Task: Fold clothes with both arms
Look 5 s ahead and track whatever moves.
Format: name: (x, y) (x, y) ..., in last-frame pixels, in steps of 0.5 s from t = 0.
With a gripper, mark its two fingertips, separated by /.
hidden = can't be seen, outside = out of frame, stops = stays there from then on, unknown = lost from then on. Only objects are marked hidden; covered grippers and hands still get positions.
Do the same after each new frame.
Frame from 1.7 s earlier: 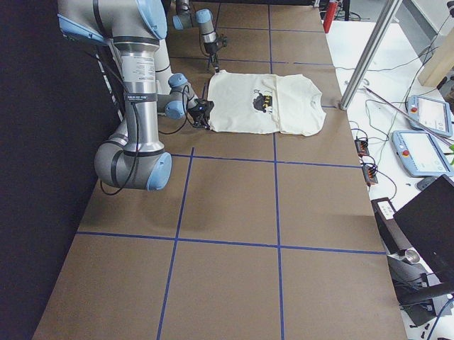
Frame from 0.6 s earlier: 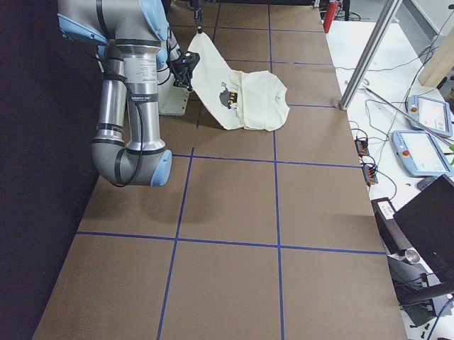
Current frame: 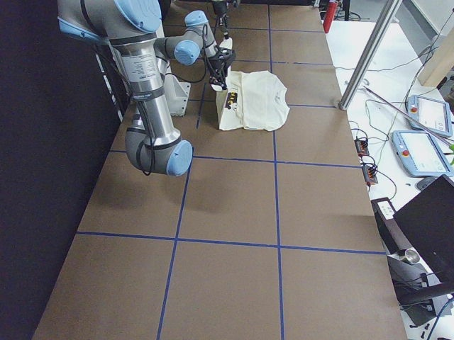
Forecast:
robot's left gripper: (231, 40)/(231, 40) (258, 47)/(258, 47) (272, 60)/(272, 60) (275, 64)/(275, 65) (274, 65)/(274, 66) (274, 61)/(272, 66) (261, 54)/(256, 61) (243, 65)/(240, 68) (238, 70)/(236, 72) (235, 72)/(234, 74) (233, 74)/(232, 75)
robot's right gripper: (229, 89)/(229, 90) (254, 99)/(254, 99) (266, 114)/(266, 114) (271, 120)/(271, 120) (273, 119)/(273, 119) (280, 115)/(277, 122) (283, 111)/(278, 124) stops

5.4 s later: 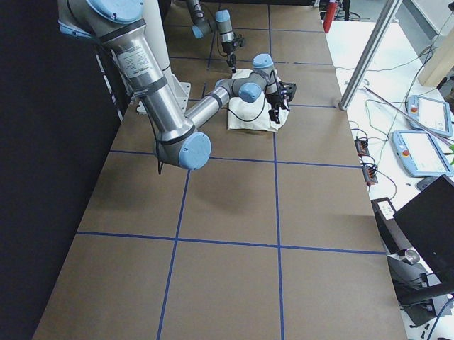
cream T-shirt with black print: (258, 101) (269, 96) (280, 91) (285, 89) (284, 90) (284, 90) (284, 90) (284, 90) (284, 90) (284, 91) (275, 96)
robot's left gripper: (234, 73)/(234, 74) (257, 64)/(257, 64) (294, 66)/(294, 67) (307, 64)/(306, 66) (300, 57)/(295, 64) (298, 56)/(292, 63) stops
robot's right gripper: (283, 110)/(278, 123) (283, 110)/(279, 123) (284, 110)/(279, 123) (283, 108)/(278, 121) (286, 99)/(278, 111) (278, 100)/(273, 108) (268, 106)/(264, 113) (266, 107)/(262, 113) (263, 110)/(261, 113) (262, 111)/(262, 111) (248, 110)/(248, 110)

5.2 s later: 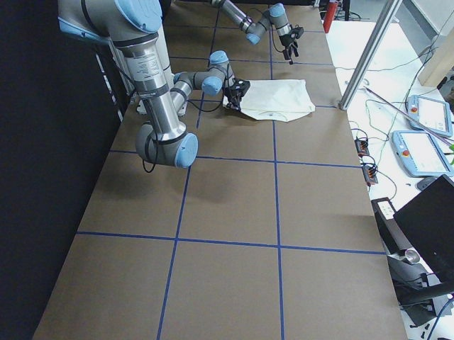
robot's left gripper: (296, 58)/(291, 65) (297, 58)/(291, 65) (291, 57)/(286, 64) (280, 46)/(274, 53) (275, 43)/(270, 49) stops
robot's right gripper: (237, 112)/(237, 112) (231, 113)/(230, 115) (230, 101)/(227, 111) (226, 100)/(224, 111) (224, 102)/(226, 111) (217, 106)/(220, 112) (215, 108)/(218, 113) (215, 108)/(217, 112) (217, 110)/(217, 110) (220, 111)/(220, 111) (218, 117)/(218, 118)

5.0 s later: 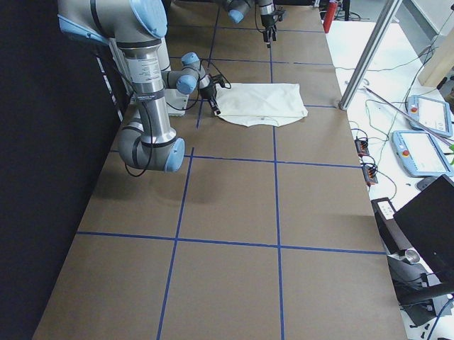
robot's left gripper: (274, 42)/(269, 48) (274, 42)/(269, 49) (273, 43)/(268, 49) (261, 51)/(257, 56) (239, 64)/(238, 68) (221, 78)/(222, 80) (217, 81)/(218, 84) (217, 83)/(218, 86) stops
robot's right gripper: (218, 117)/(218, 118) (214, 117)/(214, 118) (216, 104)/(215, 113) (224, 88)/(222, 102) (230, 89)/(225, 104) (233, 91)/(227, 106) stops

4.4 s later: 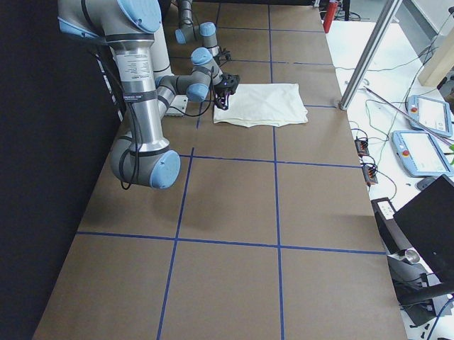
robot's right gripper: (234, 93)/(227, 108) (234, 94)/(227, 109) (234, 94)/(227, 109) (234, 94)/(227, 109) (235, 97)/(227, 111) (232, 99)/(222, 110) (228, 105)/(217, 115) (232, 110)/(222, 121) (233, 116)/(224, 126) stops

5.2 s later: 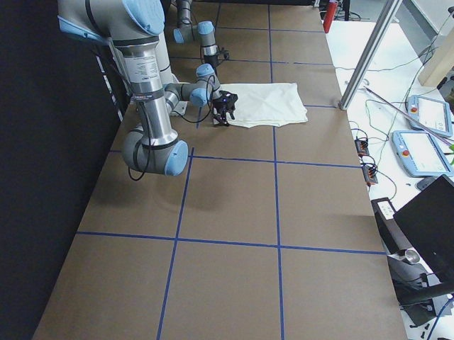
cream T-shirt with black print: (260, 104) (260, 103) (260, 102) (248, 98) (235, 95) (239, 99) (245, 101) (250, 104) stops
robot's left gripper: (216, 88)/(216, 88) (216, 88)/(216, 88) (216, 86)/(216, 86) (210, 65)/(210, 65) (208, 51)/(208, 51) (233, 54)/(233, 54) (249, 65)/(249, 65) (254, 76)/(254, 76) (255, 75)/(255, 78) (258, 63)/(255, 70) (258, 62)/(255, 69)
robot's right gripper: (233, 119)/(228, 125) (232, 120)/(231, 122) (232, 118)/(232, 118) (225, 100)/(224, 100) (215, 91)/(214, 91) (232, 97)/(232, 97) (250, 104)/(249, 105) (259, 115)/(258, 115) (263, 111)/(258, 118) (261, 91)/(255, 104) (244, 94)/(241, 106)

